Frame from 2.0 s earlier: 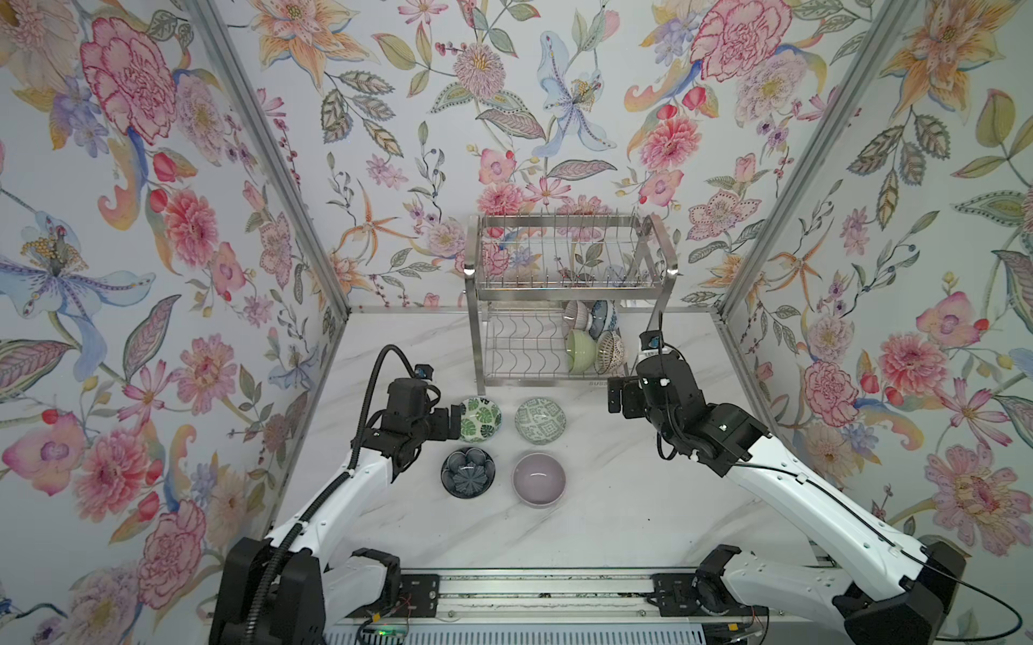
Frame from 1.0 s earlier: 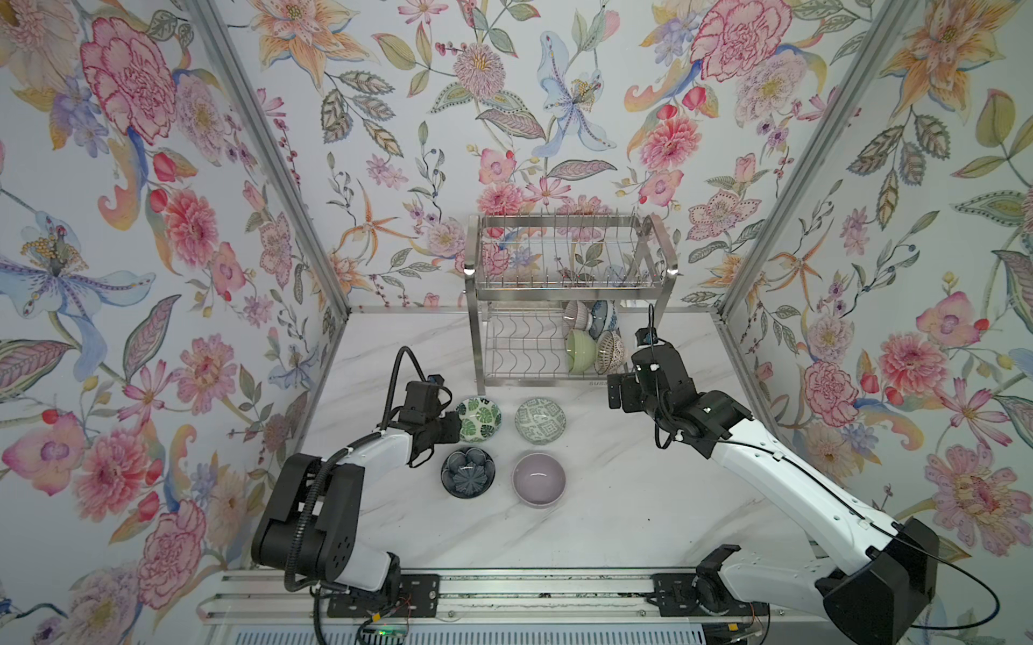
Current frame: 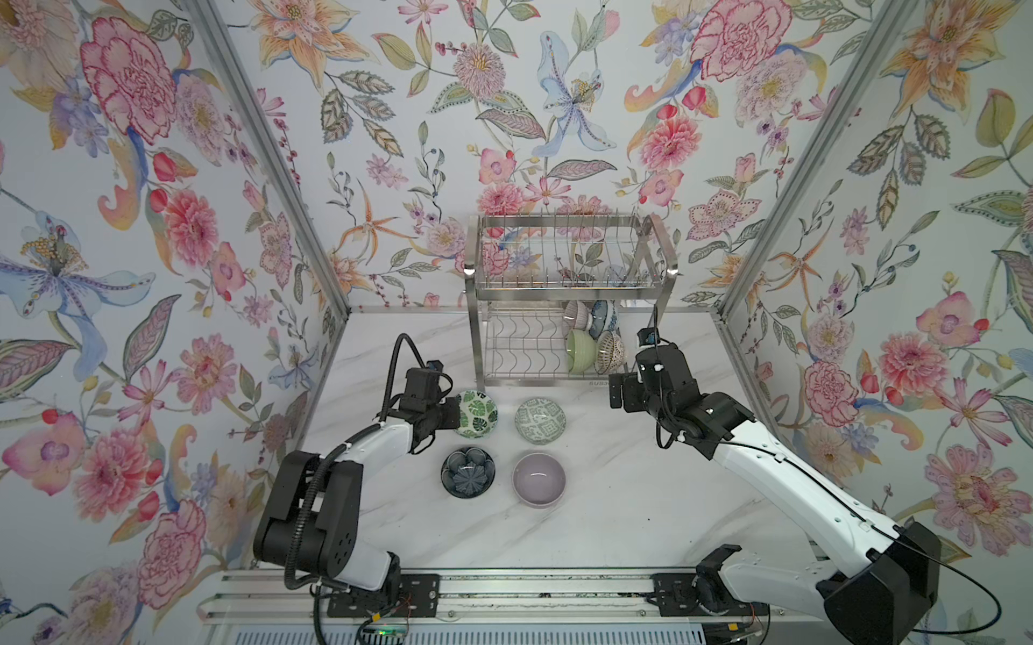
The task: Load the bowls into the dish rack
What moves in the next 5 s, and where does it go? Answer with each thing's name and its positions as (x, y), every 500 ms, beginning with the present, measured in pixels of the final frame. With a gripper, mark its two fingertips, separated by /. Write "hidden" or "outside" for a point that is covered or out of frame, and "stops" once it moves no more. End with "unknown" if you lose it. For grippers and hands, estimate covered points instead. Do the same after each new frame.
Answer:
green leaf-patterned bowl: (473, 414) (460, 381) (502, 376) (535, 370) (545, 371) (551, 372) hidden hidden hidden hidden (549, 337)
robot's left gripper: (451, 409)/(453, 409) (435, 375)/(438, 375) (478, 366)/(481, 366) (513, 356)/(516, 357) (523, 358)/(526, 359) (526, 356)/(529, 357) (495, 345)/(540, 356) (453, 334)/(500, 340) (417, 335)/(466, 341) (406, 340)/(453, 347) (403, 340)/(449, 348)
robot's right gripper: (613, 380)/(659, 375) (609, 381)/(654, 375) (582, 370)/(624, 361) (553, 374)/(589, 367) (557, 368)/(573, 367) (568, 366)/(570, 366) (587, 363)/(588, 363) (586, 366)/(588, 365) (570, 365)/(571, 364) (552, 339)/(553, 338) (558, 321)/(559, 319)

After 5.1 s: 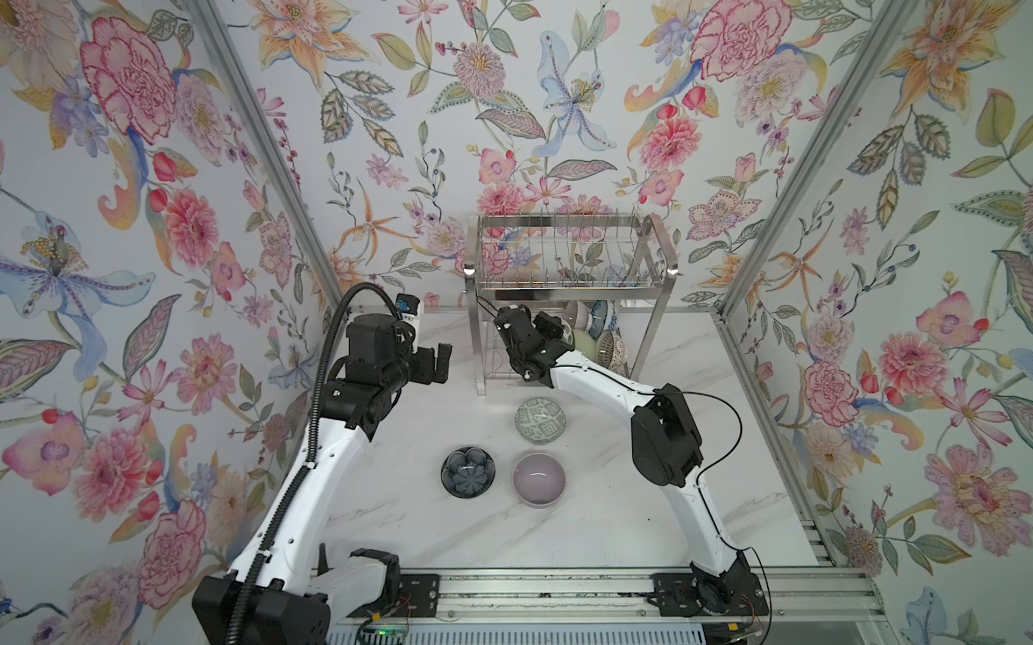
green leaf-patterned bowl: (549, 337) (547, 327) (546, 319) (554, 316) (552, 316) (559, 318) (555, 318) stops
robot's right gripper: (556, 320)/(557, 319) (552, 312)/(552, 310) (550, 303)/(551, 302) (556, 295)/(557, 294) (554, 298)/(554, 297) (560, 294)/(561, 293) (553, 297)/(554, 296) (553, 297)/(553, 296) (547, 300)/(549, 296) (539, 305)/(542, 299) (526, 320)/(541, 294)

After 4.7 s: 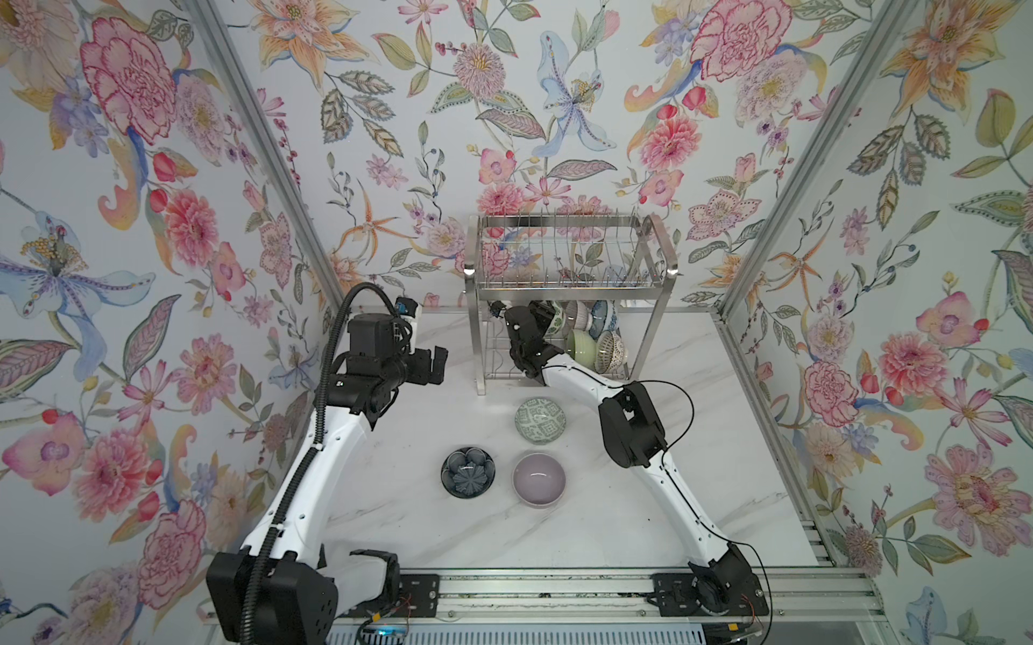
robot's left gripper: (402, 346)/(446, 353) (401, 356)/(445, 363) (395, 363)/(441, 367) (415, 384)/(460, 389) (447, 406)/(489, 415) (480, 401)/(519, 411) (503, 413)/(537, 425) (519, 417)/(533, 422) (528, 418)/(530, 418) (526, 417)/(528, 417) (515, 395)/(517, 396)
robot's right gripper: (536, 315)/(545, 297) (524, 325)/(541, 298) (534, 348)/(556, 319) (548, 372)/(588, 345) (589, 388)/(635, 373) (584, 386)/(626, 375) (582, 382)/(623, 372) (587, 378)/(629, 370) stops

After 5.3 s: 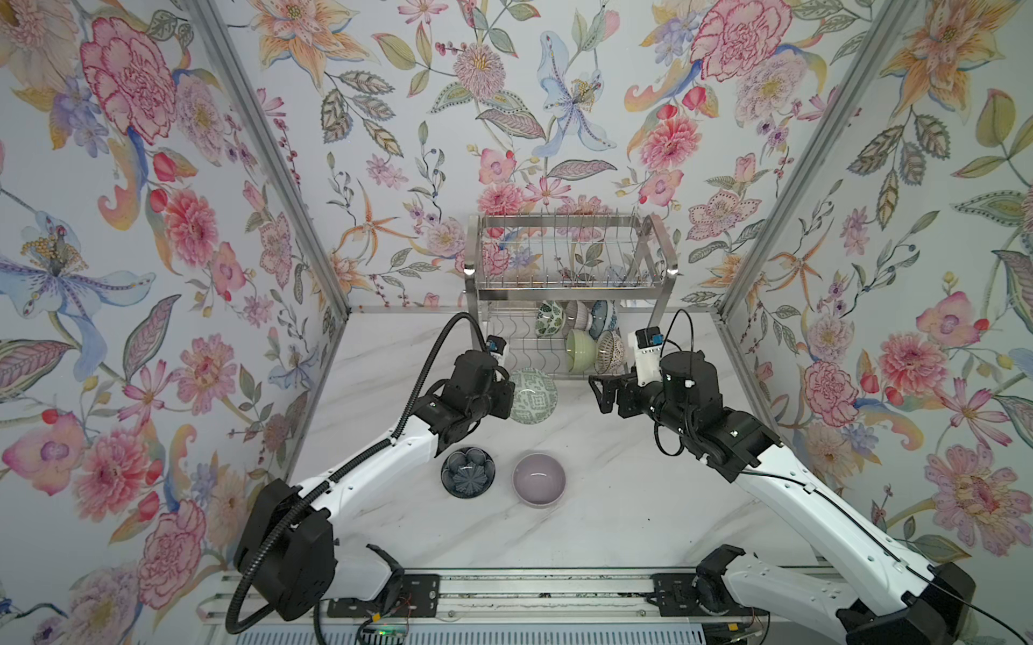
pale green patterned bowl: (529, 397) (535, 383) (538, 373) (540, 371) (546, 371) (551, 371) (548, 372) (543, 359) (542, 345) stops
robot's left gripper: (506, 385)/(509, 385) (500, 367)/(502, 367) (512, 362)/(515, 363) (512, 361)/(514, 362) (499, 349)/(537, 360) (435, 343)/(483, 351) (410, 355)/(458, 359) (405, 357)/(452, 359) (402, 359)/(448, 361) stops
robot's right gripper: (590, 379)/(630, 370) (550, 379)/(583, 371) (553, 367)/(563, 366) (557, 368)/(560, 368) (561, 371)/(563, 371) (583, 363)/(586, 363) (567, 361)/(569, 359) (556, 344)/(557, 342) (553, 337)/(553, 335) (553, 329)/(554, 328) (554, 327)/(555, 325)

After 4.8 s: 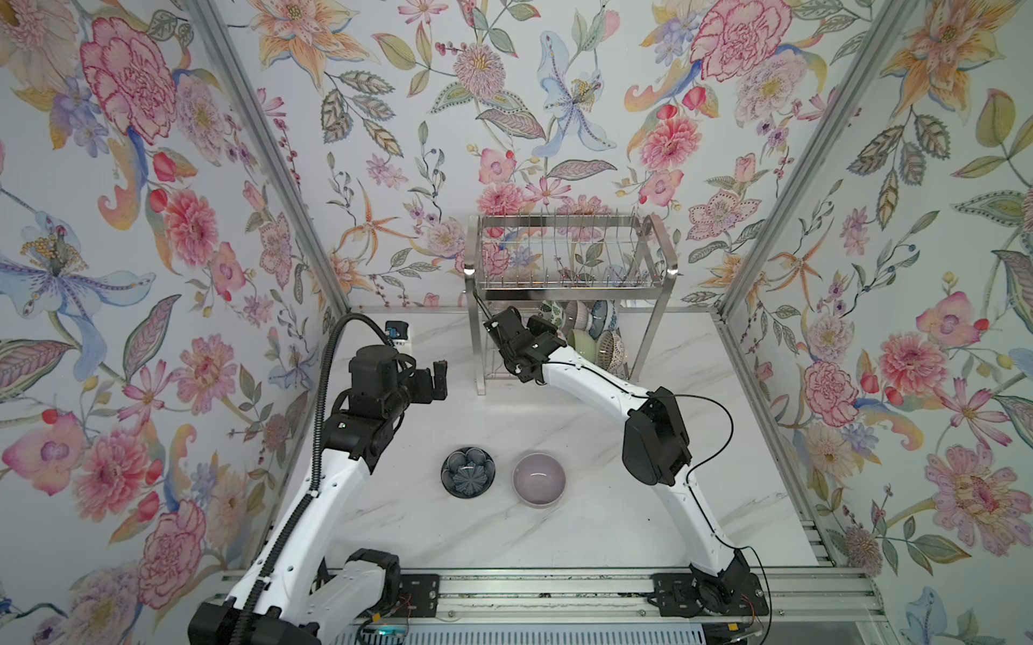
robot's right gripper: (552, 327)/(552, 325) (553, 329)/(554, 327) (552, 324)/(553, 323) (552, 324)/(553, 322) (553, 326)/(553, 324) (552, 327)/(552, 325) (552, 327)/(552, 325) (551, 329)/(552, 325) (551, 331)/(551, 324) (541, 342)/(548, 317) (533, 348)/(550, 319)

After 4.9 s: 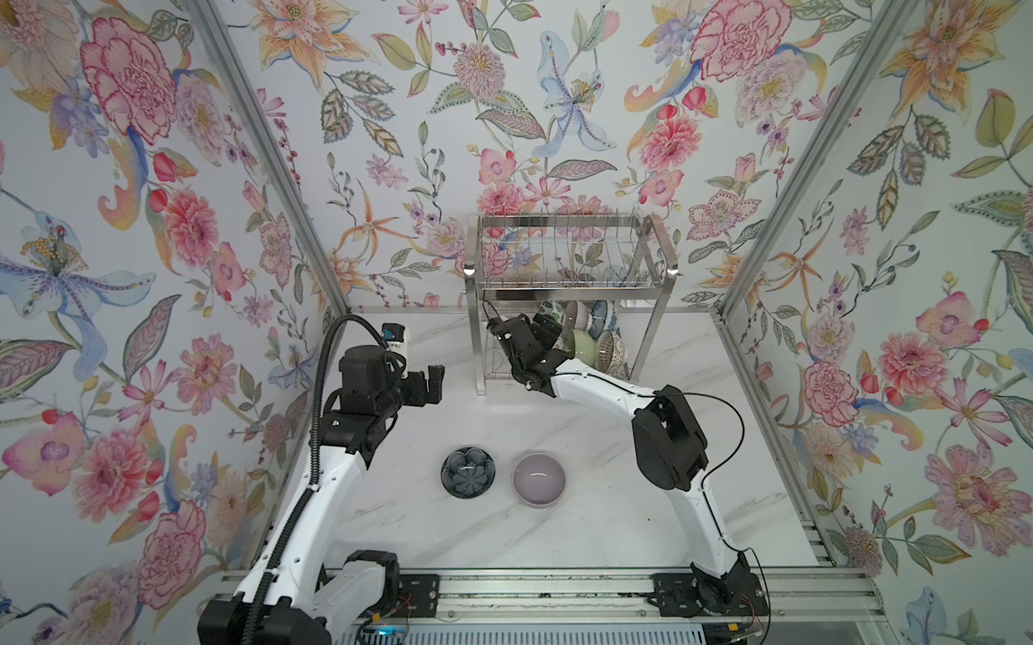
dark blue patterned bowl: (468, 472) (468, 472) (468, 472) (468, 472) (468, 472) (468, 472) (468, 472) (466, 467) (464, 453) (479, 416) (500, 387)
robot's left gripper: (399, 366)/(443, 369) (391, 372)/(436, 374) (427, 403)/(474, 408) (428, 449)/(474, 445) (418, 470)/(461, 461) (422, 475)/(462, 465) (432, 473)/(457, 467) (446, 467)/(449, 466) (442, 466)/(446, 465) (451, 400)/(454, 400) (482, 374)/(486, 375)
robot's right gripper: (533, 345)/(549, 317) (527, 358)/(551, 327) (546, 371)/(586, 342) (591, 369)/(634, 348) (588, 385)/(629, 370) (586, 375)/(628, 363) (583, 374)/(625, 362) (582, 374)/(623, 363) (583, 373)/(625, 361) (584, 370)/(626, 359) (569, 363)/(609, 351)

